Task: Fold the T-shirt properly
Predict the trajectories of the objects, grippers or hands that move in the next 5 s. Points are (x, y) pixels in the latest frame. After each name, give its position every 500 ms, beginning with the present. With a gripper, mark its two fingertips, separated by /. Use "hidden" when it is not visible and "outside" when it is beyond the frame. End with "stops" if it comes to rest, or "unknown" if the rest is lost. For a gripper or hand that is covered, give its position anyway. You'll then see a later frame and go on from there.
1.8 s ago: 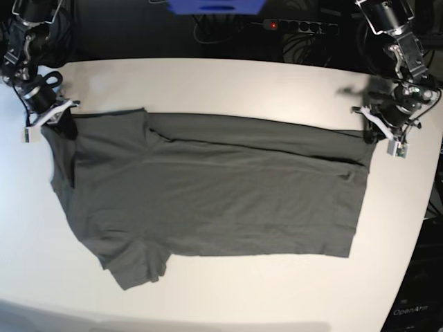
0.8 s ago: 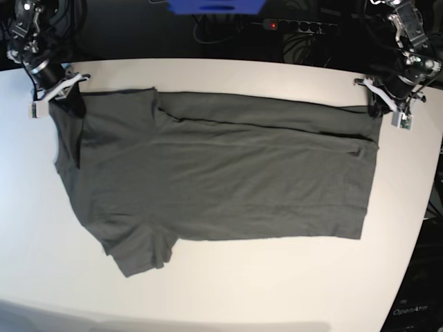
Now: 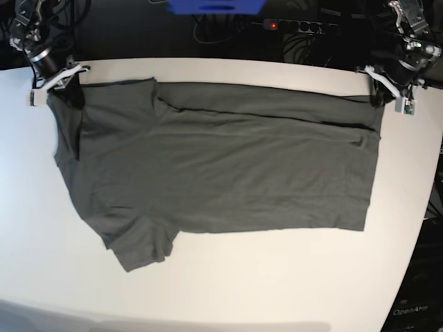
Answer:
dark grey T-shirt: (209, 163) (210, 157) (211, 155) (211, 152) (212, 151) (212, 150) (212, 149) (215, 145) stops
robot's left gripper: (373, 96)/(372, 96) (373, 90)/(372, 90) (375, 85)/(374, 85) (374, 87)/(373, 86) (374, 87)/(373, 86) (375, 86)/(373, 86) (375, 87)/(374, 86) (380, 80)/(379, 80) (383, 88)/(382, 88) (385, 95)/(384, 95) (407, 112)/(405, 112)
robot's right gripper: (79, 100)/(79, 100) (81, 91)/(81, 91) (81, 92)/(81, 91) (82, 93)/(82, 93) (83, 89)/(83, 89) (76, 102)/(76, 102) (80, 99)/(79, 99) (80, 95)/(80, 95) (80, 93)/(80, 93) (80, 93)/(79, 93) (67, 121)/(67, 121)

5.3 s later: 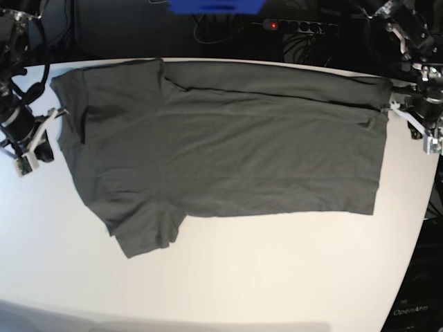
robot's left gripper: (416, 136)/(415, 136) (417, 166)/(394, 163) (408, 183)/(384, 176) (423, 200)/(401, 196) (397, 208)/(376, 206) (404, 211)/(383, 210) (401, 214)/(381, 214) (394, 203)/(374, 205) (387, 206)/(367, 209) (380, 208)/(360, 210) (376, 206)/(356, 207)
robot's right gripper: (51, 157)/(51, 157) (58, 189)/(58, 189) (81, 190)/(80, 191) (83, 190)/(82, 190) (82, 187)/(82, 187) (83, 184)/(83, 185) (84, 180)/(83, 180) stops

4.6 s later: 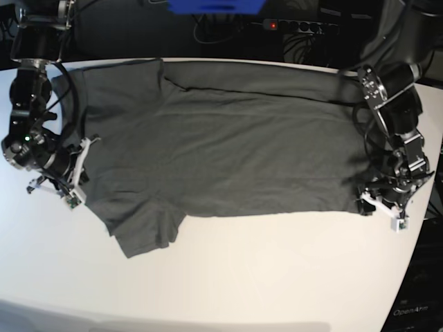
robot's left gripper: (380, 207)/(360, 209) (377, 205)/(356, 206) (373, 201)/(353, 199) (371, 200)/(351, 198) (368, 200)/(355, 198) (362, 199)/(357, 198) (359, 197)/(357, 197) (358, 196)/(357, 196) stops
robot's right gripper: (86, 179)/(86, 180) (86, 181)/(86, 181) (90, 180)/(90, 181) (92, 180)/(92, 180) (92, 180)/(92, 180) (92, 180)/(92, 180) (92, 180)/(92, 180) (90, 202)/(90, 203) (106, 217)/(106, 217) (118, 231)/(117, 231) (124, 237)/(124, 237)

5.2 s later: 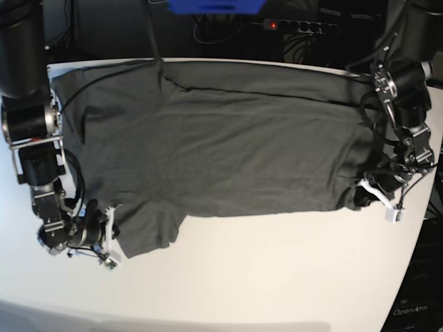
robot's right gripper: (116, 233)/(116, 233) (121, 231)/(116, 235) (122, 239)/(108, 249) (123, 238)/(107, 249) (122, 230)/(106, 240) (126, 222)/(111, 230) (126, 228)/(111, 236) (129, 220)/(114, 228) (139, 218)/(124, 227) (141, 216)/(126, 225) (134, 220)/(133, 221)

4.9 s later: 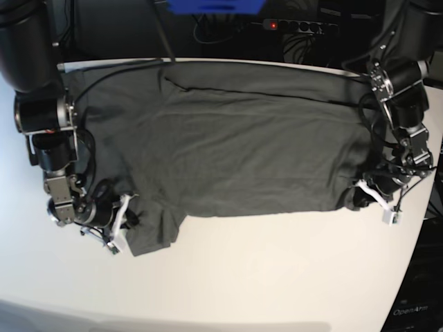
dark grey T-shirt: (216, 144) (215, 144) (213, 142) (211, 139) (211, 132) (211, 129) stops
robot's left gripper: (356, 195)/(355, 195) (356, 195)/(355, 195) (358, 186)/(356, 186) (365, 180)/(363, 179) (380, 176)/(379, 176) (397, 180)/(395, 180) (382, 181)/(381, 181) (374, 197)/(372, 197) (388, 191)/(366, 189) (373, 200)/(351, 197) (364, 201)/(343, 199)
robot's right gripper: (134, 220)/(133, 221) (128, 220)/(127, 221) (117, 213)/(116, 214) (108, 216)/(107, 218) (96, 200)/(94, 201) (81, 189)/(79, 190) (85, 187)/(83, 188) (90, 185)/(88, 186) stops

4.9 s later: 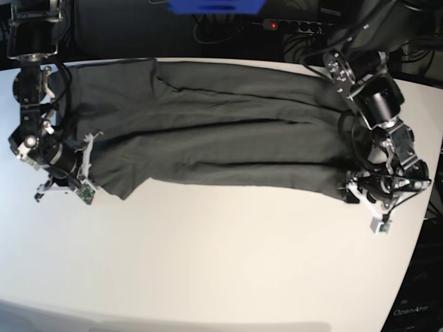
robot's left gripper: (366, 199)/(345, 196) (352, 201)/(331, 200) (354, 196)/(333, 195) (357, 193)/(337, 190) (354, 194)/(333, 190) (353, 192)/(332, 188) (352, 190)/(332, 187) (347, 190)/(327, 187) (333, 193)/(318, 190) (325, 190)/(323, 190) (336, 185)/(334, 185)

